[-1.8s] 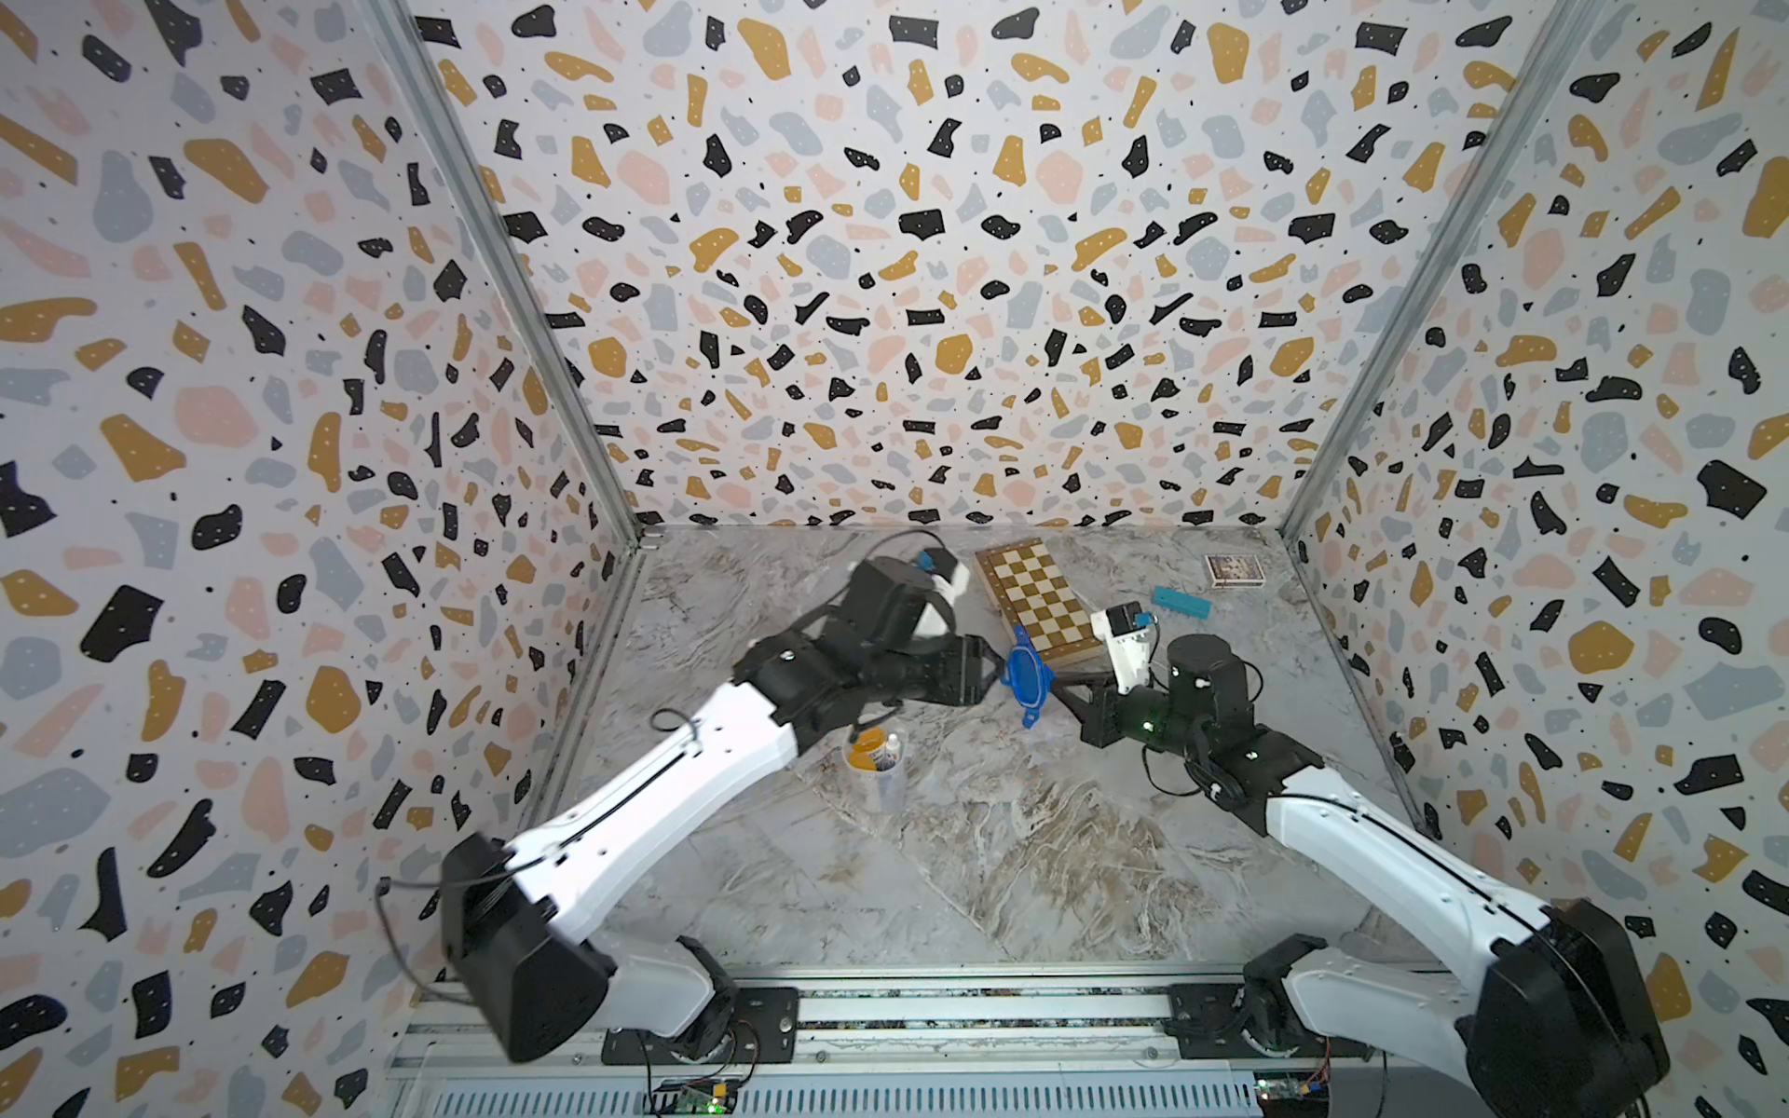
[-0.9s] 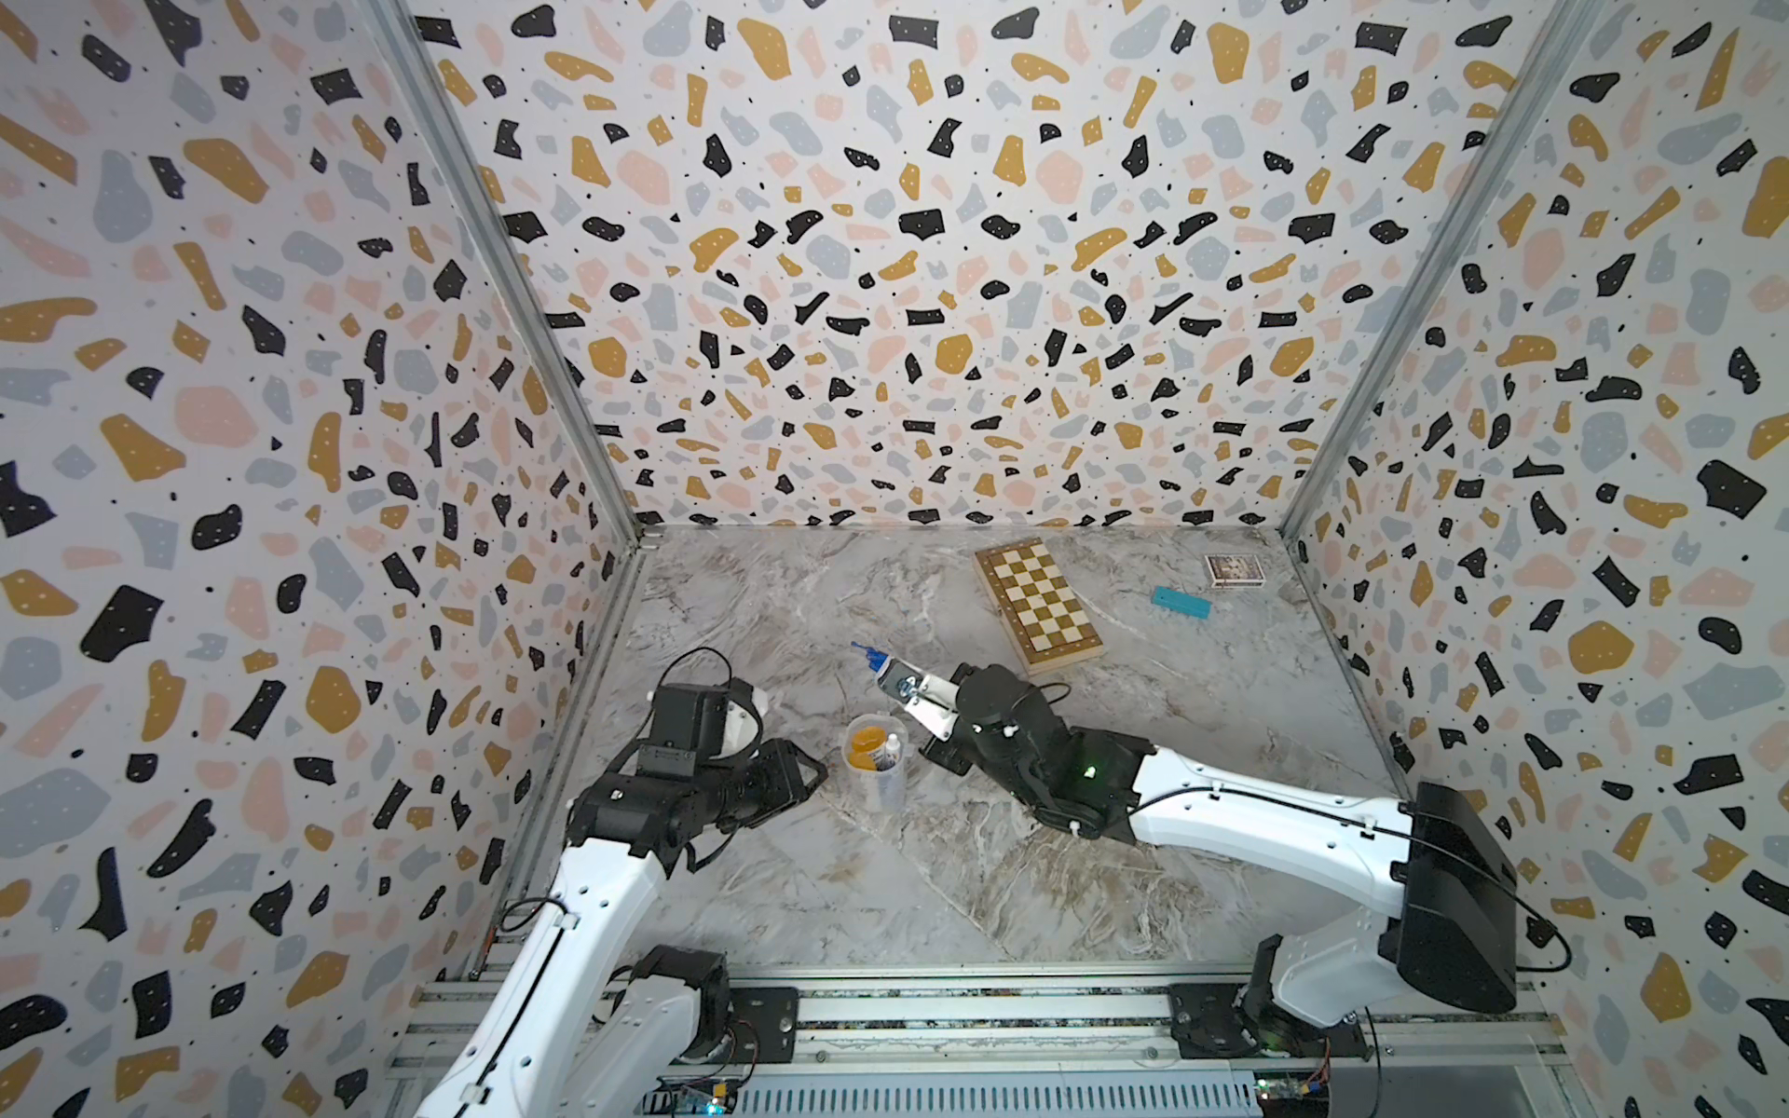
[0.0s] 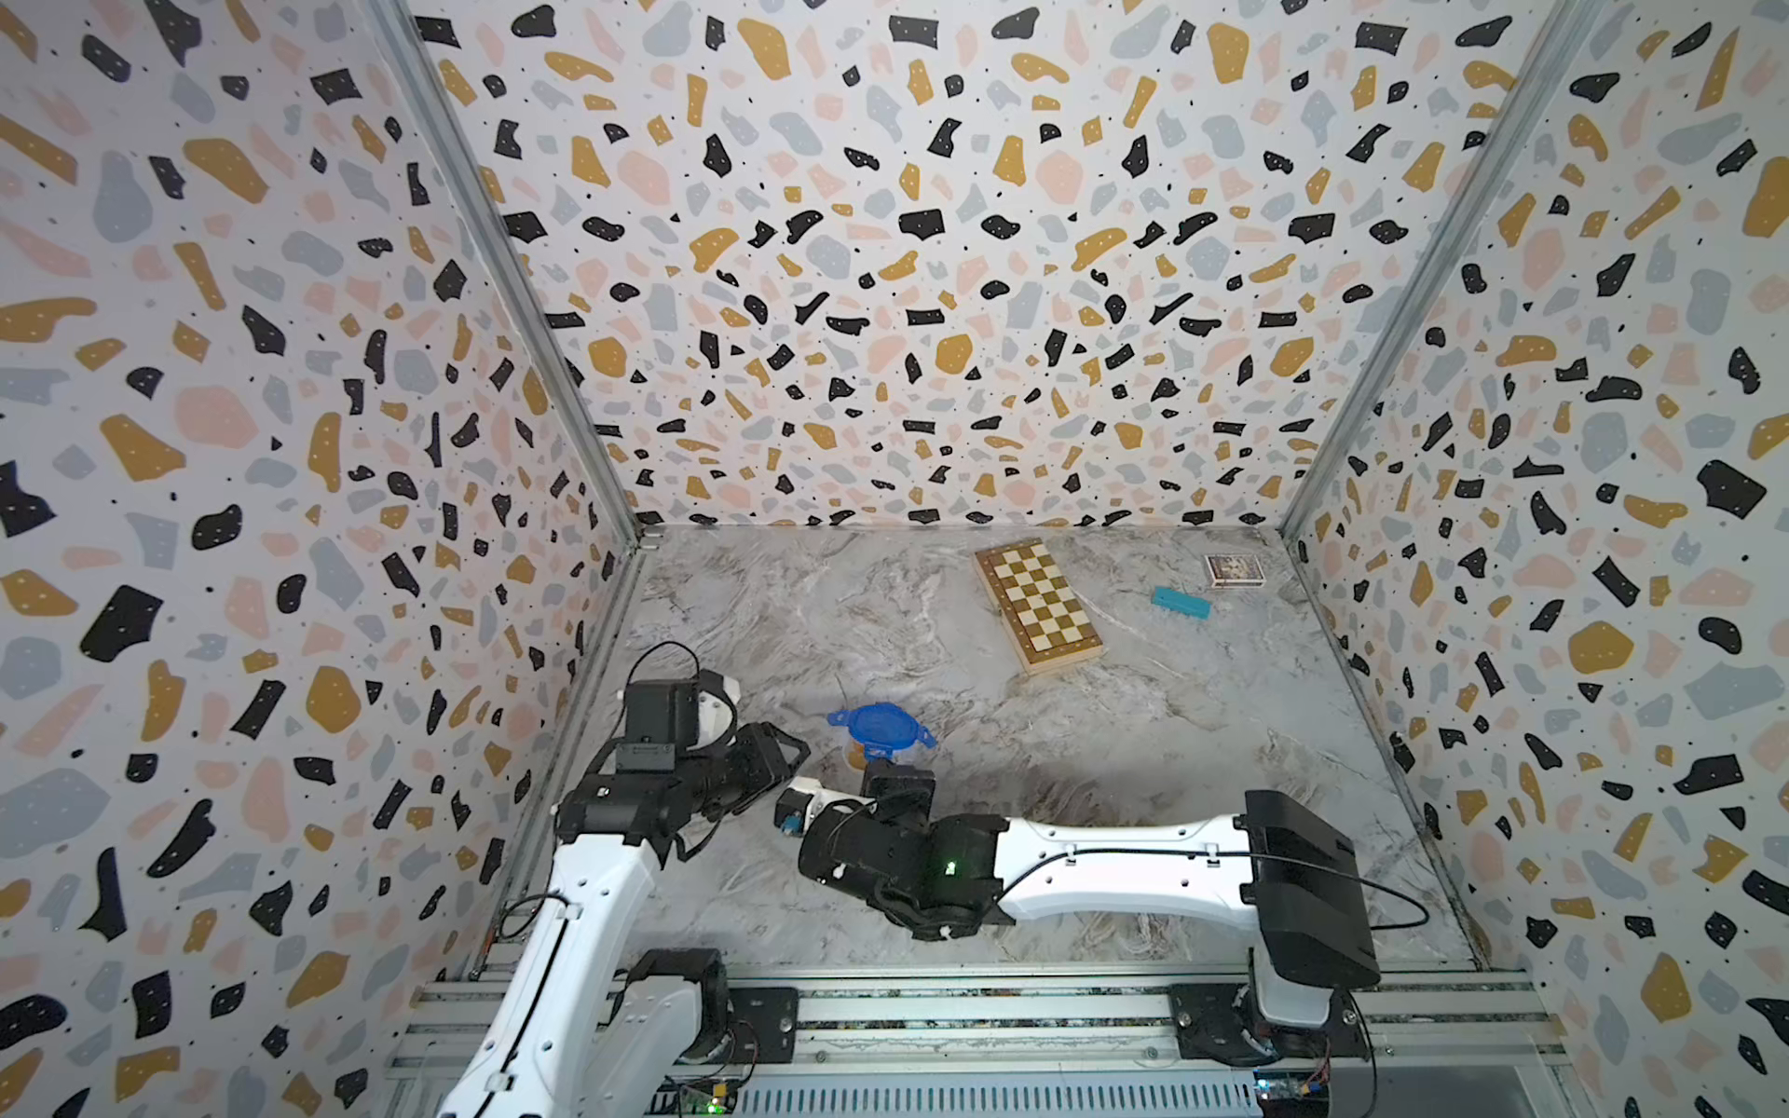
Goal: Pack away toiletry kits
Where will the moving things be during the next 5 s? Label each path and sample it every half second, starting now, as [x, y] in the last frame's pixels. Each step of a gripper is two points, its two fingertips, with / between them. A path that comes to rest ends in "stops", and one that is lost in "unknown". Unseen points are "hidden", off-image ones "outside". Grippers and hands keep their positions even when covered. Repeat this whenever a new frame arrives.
blue lid with clip tabs: [883, 727] [873, 726] [869, 721] [871, 723] [869, 726] [914, 708] hidden [917, 707] stops
clear container with toiletries: [878, 760] [878, 760] [878, 760] [878, 760] [878, 760] [878, 760] [878, 760] [879, 760] [884, 761] [896, 764] [912, 770]
left gripper: [811, 746]/[800, 763] [807, 741]/[797, 757] [814, 743]/[804, 759] [819, 746]/[808, 760] [819, 746]/[808, 760] [816, 746]/[805, 763] [825, 741]/[813, 759] [837, 743]/[822, 766] [851, 754]/[836, 781] [862, 760]/[850, 785] [880, 772]/[866, 794]
right gripper: [889, 757]/[900, 760] [877, 758]/[888, 760] [865, 755]/[876, 755] [861, 760]/[872, 762] [848, 773]/[859, 779] [852, 756]/[876, 759] [942, 719]/[949, 737] [980, 688]/[986, 700] [963, 686]/[969, 697] [949, 683]/[955, 694] [944, 685]/[949, 696]

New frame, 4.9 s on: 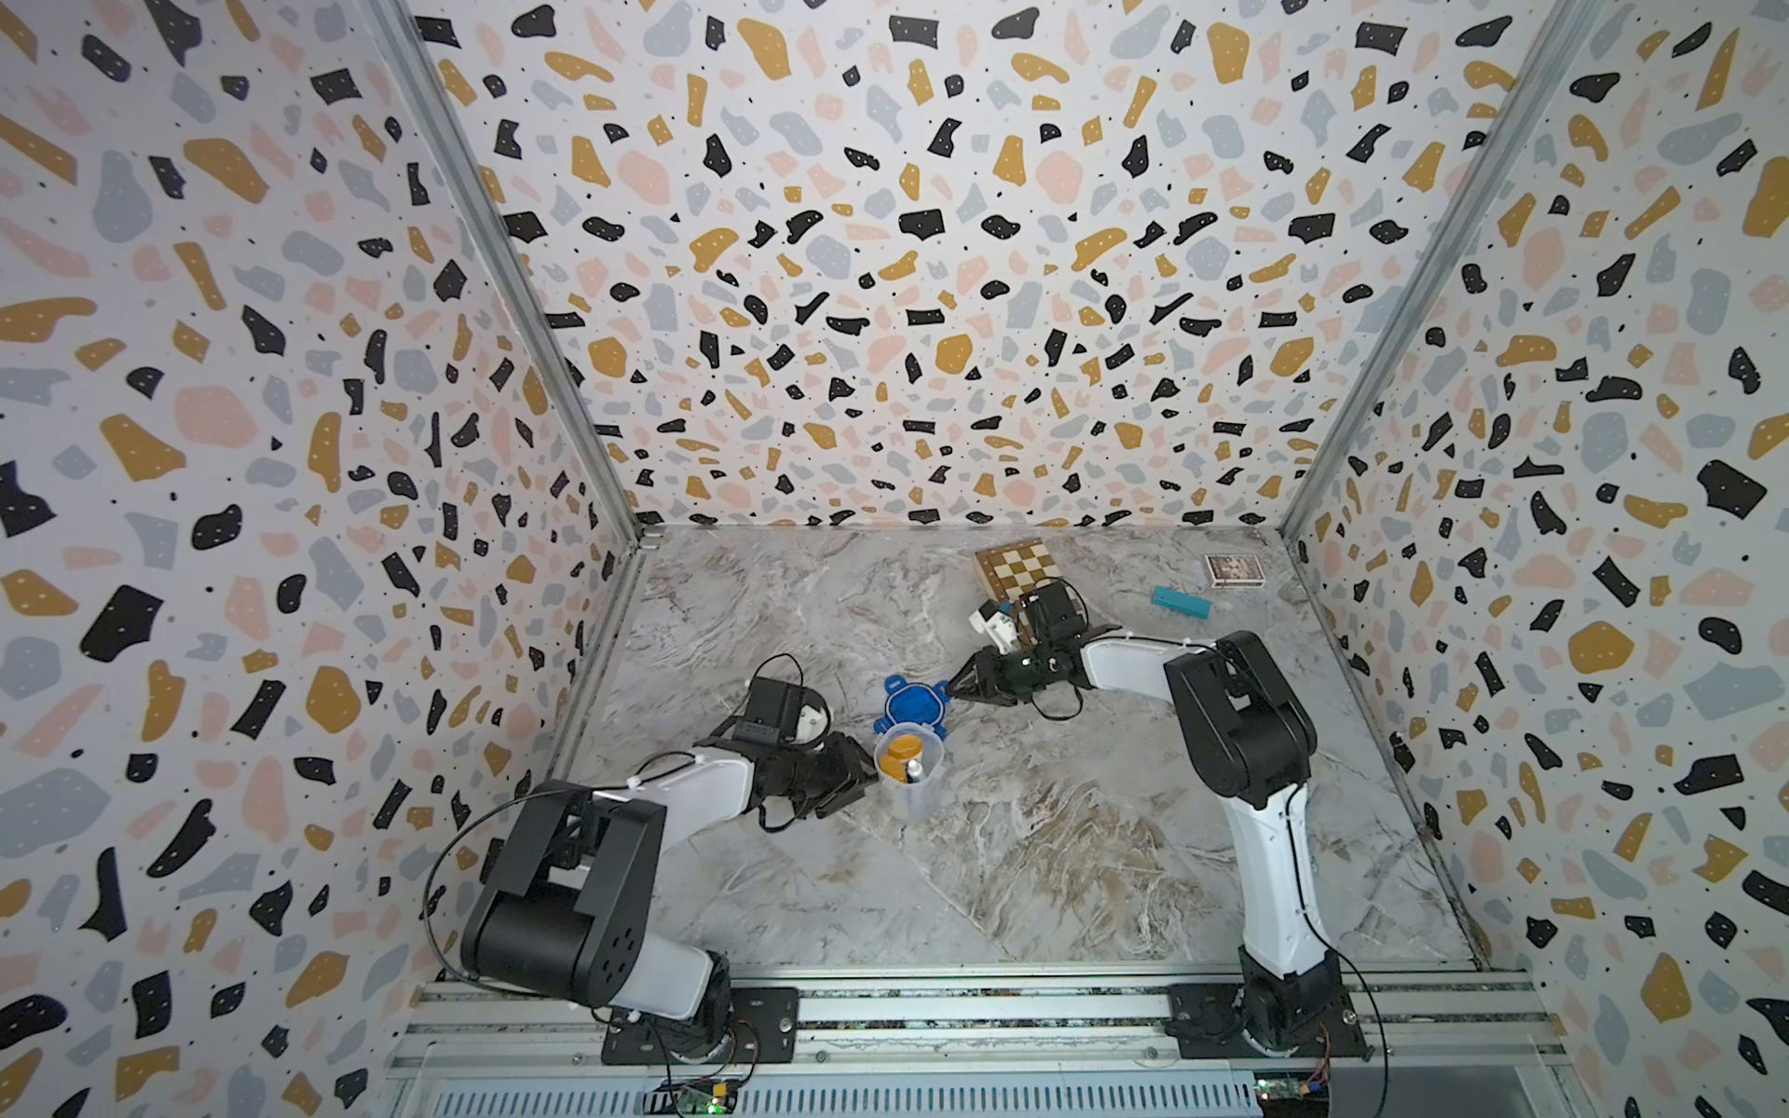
blue lid with clip tabs: [914, 707] [908, 710] [943, 670] [954, 662] [939, 693] [906, 729] [911, 724] [914, 740] [917, 749] [914, 762] [915, 764]
left gripper: [878, 771]/[864, 794] [889, 774]/[875, 797] [868, 725]/[854, 745] [856, 701]/[843, 725] [853, 685]/[836, 710] [858, 699]/[841, 716] [855, 699]/[841, 718] [855, 699]/[841, 718] [855, 699]/[841, 718] [855, 699]/[841, 718] [850, 712]/[836, 730]
right gripper: [945, 685]/[950, 696] [939, 688]/[945, 696] [979, 653]/[982, 661] [991, 656]/[994, 664] [978, 690]/[981, 699] [939, 735]/[939, 743] [931, 741]/[925, 749] [931, 771]/[923, 777] [934, 783]/[925, 788] [934, 798]/[925, 804] [948, 775]/[936, 802]

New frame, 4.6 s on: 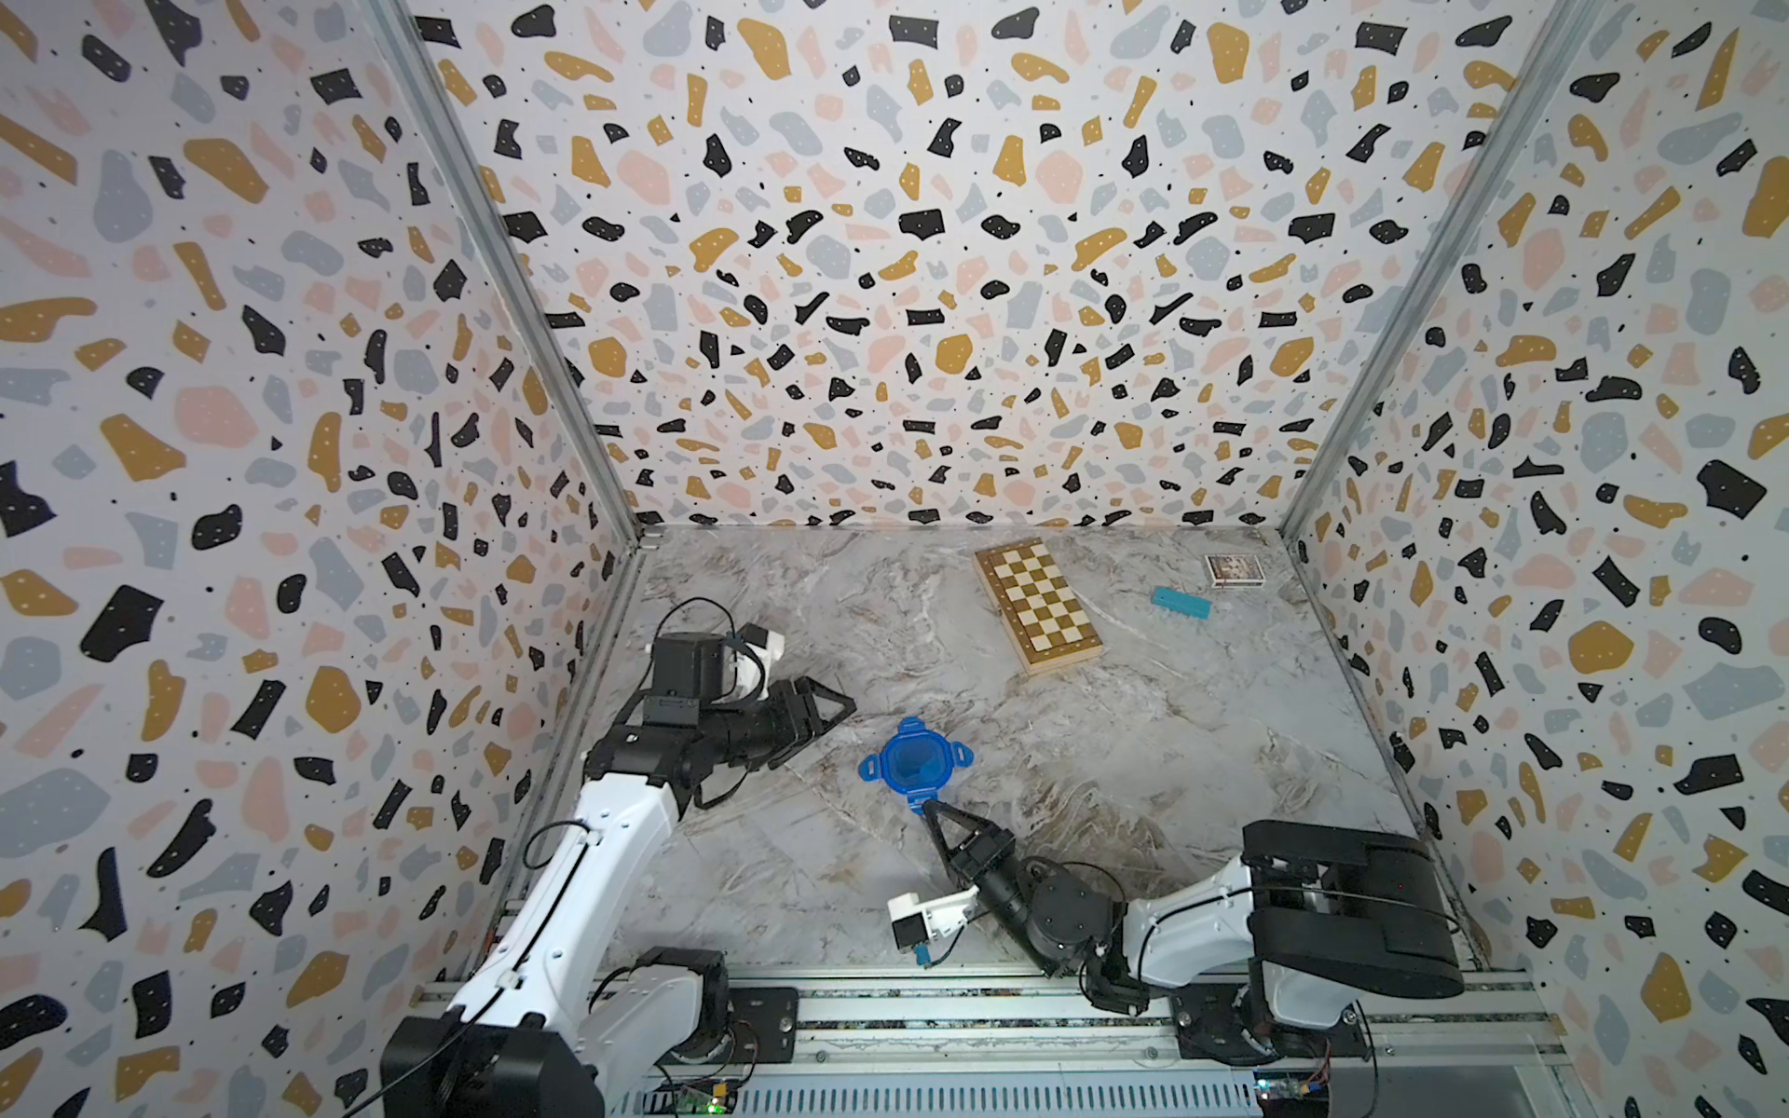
left gripper: [855, 699]/[841, 718] [849, 716]/[835, 733] [847, 736]/[833, 756] [854, 766]/[842, 792] [866, 767]/[853, 790] [874, 762]/[863, 781] [879, 761]/[865, 778] [881, 758]/[867, 774] [880, 753]/[870, 765] [878, 742]/[872, 750] [879, 729]/[873, 738]
right gripper: [934, 799]/[925, 805] [952, 769]/[939, 802] [970, 751]/[957, 793] [986, 756]/[987, 773] [978, 753]/[983, 771] [970, 750]/[976, 766] [964, 747]/[972, 760] [962, 746]/[969, 757] [963, 747]/[969, 758] [965, 755]/[970, 766] [963, 764]/[965, 775]

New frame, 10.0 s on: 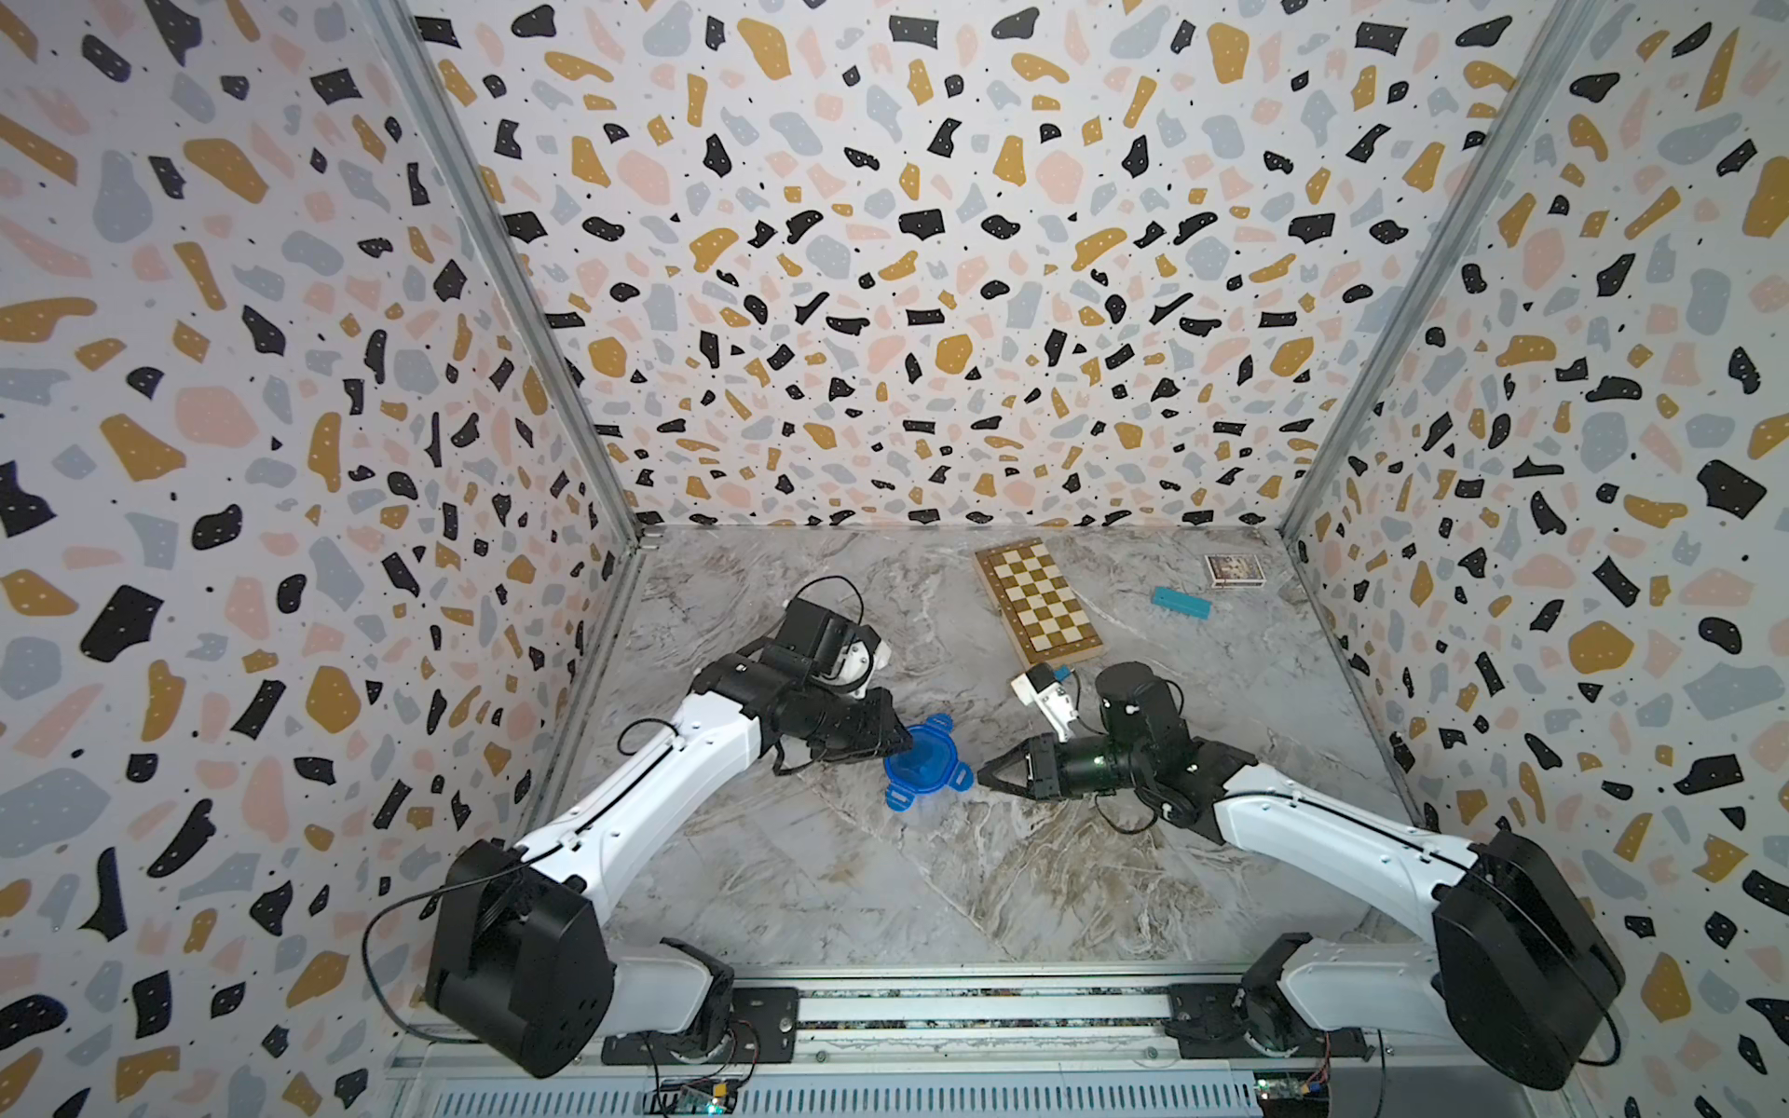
right gripper: [976, 771]/[981, 785] [967, 774]/[973, 785] [959, 774]/[964, 785] [953, 776]/[959, 787] [949, 780]/[954, 792] [952, 775]/[958, 790] [962, 762]/[966, 782] [959, 774]/[961, 792] [940, 807]/[945, 821] [931, 810]/[937, 822] [925, 802]/[931, 816]

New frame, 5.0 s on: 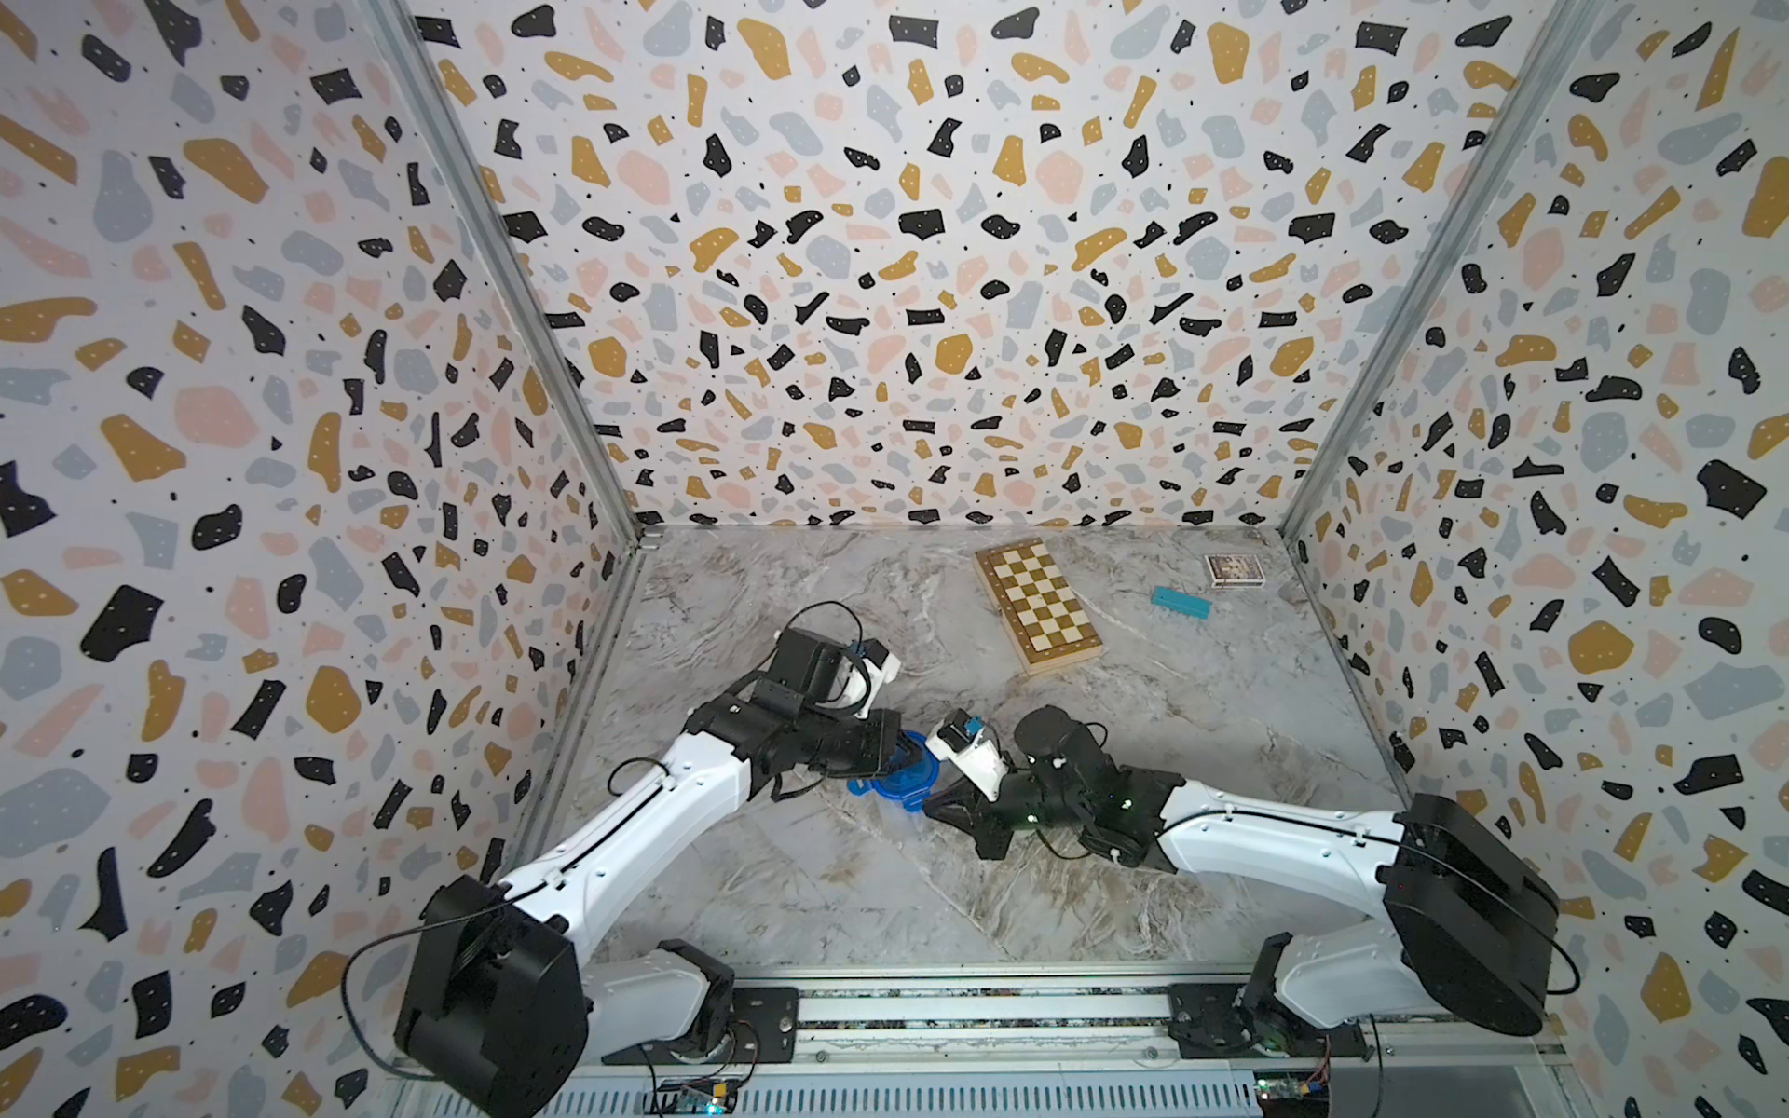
blue lid with clip tabs: [897, 769] [897, 769] [894, 771] [894, 766] [894, 746] [889, 746] stops
left gripper: [920, 749]/[906, 766] [922, 752]/[908, 769] [925, 741]/[911, 763] [925, 738]/[911, 760] [922, 732]/[911, 755] [908, 749]/[894, 771] [897, 729]/[886, 752] stops
right gripper: [925, 802]/[931, 816] [922, 808]/[928, 819] [911, 816]/[917, 827] [906, 802]/[911, 813] [906, 799]/[911, 811] [908, 799]/[914, 811] [942, 752]/[917, 802] [900, 736]/[873, 780] [913, 689]/[891, 726] [909, 680]/[908, 697] [900, 705]/[908, 724]

